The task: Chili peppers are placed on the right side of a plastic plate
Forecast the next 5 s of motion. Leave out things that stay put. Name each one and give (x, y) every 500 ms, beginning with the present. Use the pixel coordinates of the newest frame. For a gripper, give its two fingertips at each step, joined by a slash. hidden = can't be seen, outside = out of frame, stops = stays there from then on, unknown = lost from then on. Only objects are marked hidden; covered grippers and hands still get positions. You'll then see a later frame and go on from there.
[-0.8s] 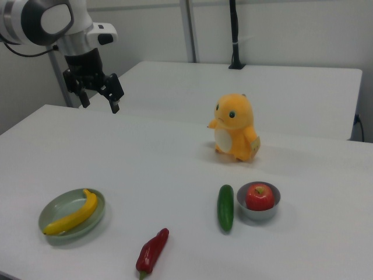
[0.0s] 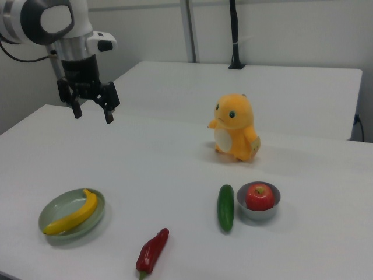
red chili pepper: (152, 253) (152, 253) (152, 253) (152, 253) (152, 253) (151, 252) (151, 252) (136, 243) (116, 231) (95, 219) (99, 230)
gripper: (110, 122)/(81, 118) (130, 167)/(98, 160) (153, 212)/(123, 204) (167, 238)/(138, 231) (171, 251)/(142, 246) (165, 256)/(148, 253) (162, 256)/(151, 254) (145, 238)/(133, 236) (111, 215)/(100, 214) (106, 219)/(94, 216) (114, 213)/(87, 208)

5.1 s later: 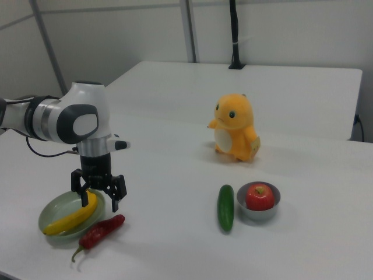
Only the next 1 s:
gripper: (115, 211)/(88, 206) (114, 161)/(89, 155) (92, 112)/(70, 106)

